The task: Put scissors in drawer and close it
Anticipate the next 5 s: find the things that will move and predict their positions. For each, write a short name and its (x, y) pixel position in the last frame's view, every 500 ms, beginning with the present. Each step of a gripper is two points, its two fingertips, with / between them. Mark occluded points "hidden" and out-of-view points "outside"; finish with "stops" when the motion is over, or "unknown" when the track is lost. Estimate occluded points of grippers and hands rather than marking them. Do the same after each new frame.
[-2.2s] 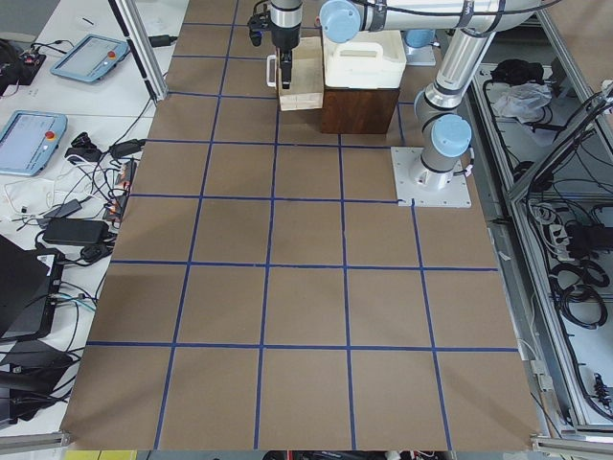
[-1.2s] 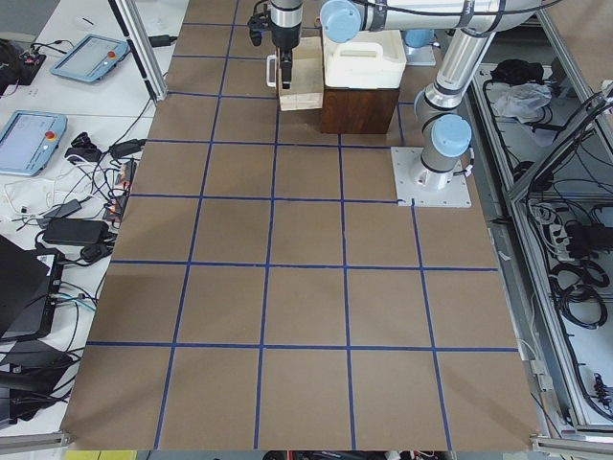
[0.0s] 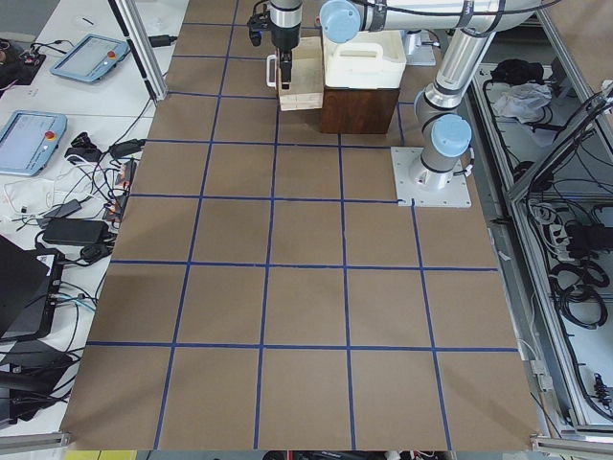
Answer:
robot's right gripper: outside (328, 2)/outside (330, 10)/(313, 9) (331, 12)/(314, 12) (332, 13)/(316, 13) (329, 13)/(320, 13) (328, 13)/(321, 13) (324, 6)/(318, 6) outside outside outside

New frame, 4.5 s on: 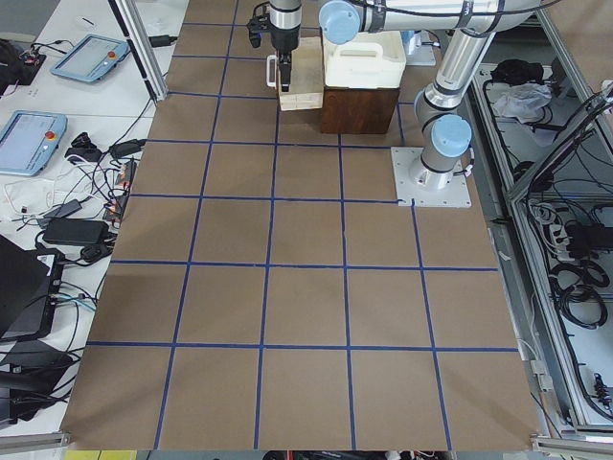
orange-handled scissors: hidden hidden hidden (300, 48) (300, 63) (300, 74) (299, 78) stops
robot's left gripper: (286, 92)/(285, 72) (286, 92)/(285, 72) (287, 93)/(286, 73) (287, 94)/(286, 74) (287, 94)/(287, 74) (287, 94)/(286, 74) (285, 95)/(284, 75) (283, 97)/(282, 77) (273, 95)/(272, 75) (257, 85)/(257, 65) (249, 84)/(248, 65)
robot's right gripper: outside outside (294, 17)/(287, 17) (300, 46)/(293, 46) (301, 63)/(293, 63) (302, 67)/(295, 68) (308, 66)/(290, 67) (302, 49)/(279, 47) (292, 10)/(270, 2) outside outside

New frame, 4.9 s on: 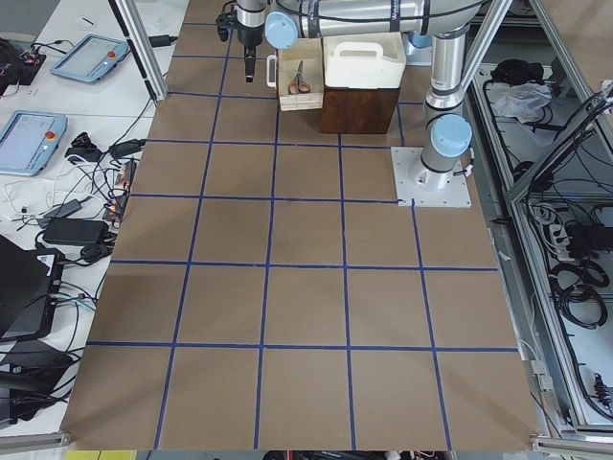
orange-handled scissors: (299, 81) (299, 81) (299, 81) (299, 81) (299, 81) (299, 81) (300, 81) (304, 81) (308, 80) (313, 80) (318, 80)
wooden drawer with white handle: (300, 74) (300, 74) (300, 74) (300, 74) (300, 74) (300, 74) (301, 74) (305, 73) (310, 73) (315, 73) (320, 73)
robot's left gripper: (250, 83)/(249, 64) (246, 86)/(244, 69) (253, 91)/(248, 75) (260, 95)/(254, 80) (264, 97)/(259, 82) (268, 96)/(263, 82) (273, 96)/(268, 82) (276, 94)/(271, 80) (281, 92)/(276, 78) (286, 90)/(281, 76) (291, 89)/(286, 76)

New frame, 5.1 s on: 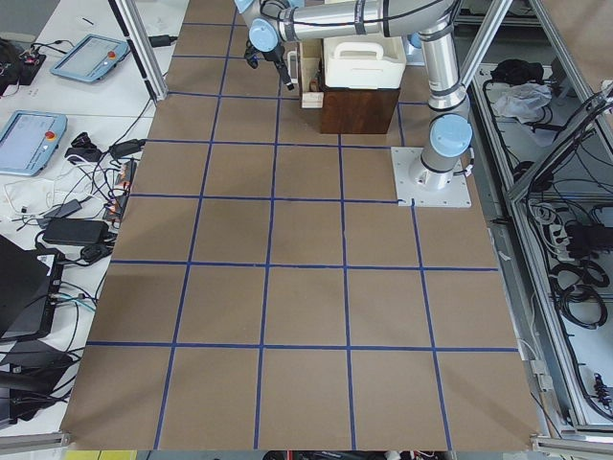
wooden drawer with white handle: (321, 73) (326, 72) (331, 72) (336, 72) (340, 71) stops
robot's left gripper: (292, 89)/(287, 76) (297, 88)/(292, 76) (303, 88)/(299, 77) (307, 88)/(303, 77) (311, 87)/(307, 76) (313, 86)/(310, 75) (315, 84)/(312, 73) (313, 84)/(310, 73) (298, 80)/(294, 67) (261, 80)/(262, 62) (248, 77)/(250, 57)

